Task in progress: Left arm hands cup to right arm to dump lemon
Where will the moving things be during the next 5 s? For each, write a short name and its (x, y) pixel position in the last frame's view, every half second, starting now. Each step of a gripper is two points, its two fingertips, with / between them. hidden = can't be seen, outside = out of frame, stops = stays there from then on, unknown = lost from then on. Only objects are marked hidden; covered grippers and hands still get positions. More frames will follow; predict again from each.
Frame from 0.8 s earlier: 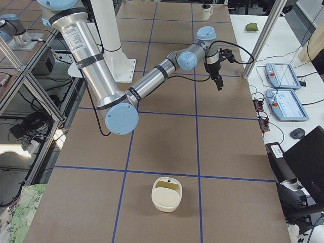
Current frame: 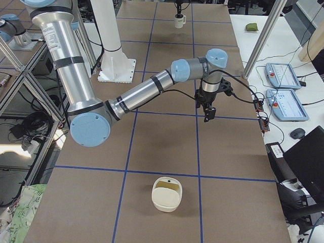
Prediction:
white mug: (179, 21) (174, 25) stops
robot's left gripper: (179, 18)/(179, 18) (173, 22)/(173, 22) (172, 21)/(172, 25) (175, 17)/(173, 22) (186, 2)/(183, 7) outside outside/(182, 0) stops
robot's right gripper: (198, 108)/(206, 121) (186, 119)/(193, 133) (185, 122)/(191, 136) (183, 127)/(188, 141) (175, 137)/(179, 154) (164, 150)/(168, 167) (166, 154)/(168, 172) (168, 156)/(169, 174) (172, 155)/(172, 173) (175, 149)/(174, 167) (175, 147)/(175, 165)

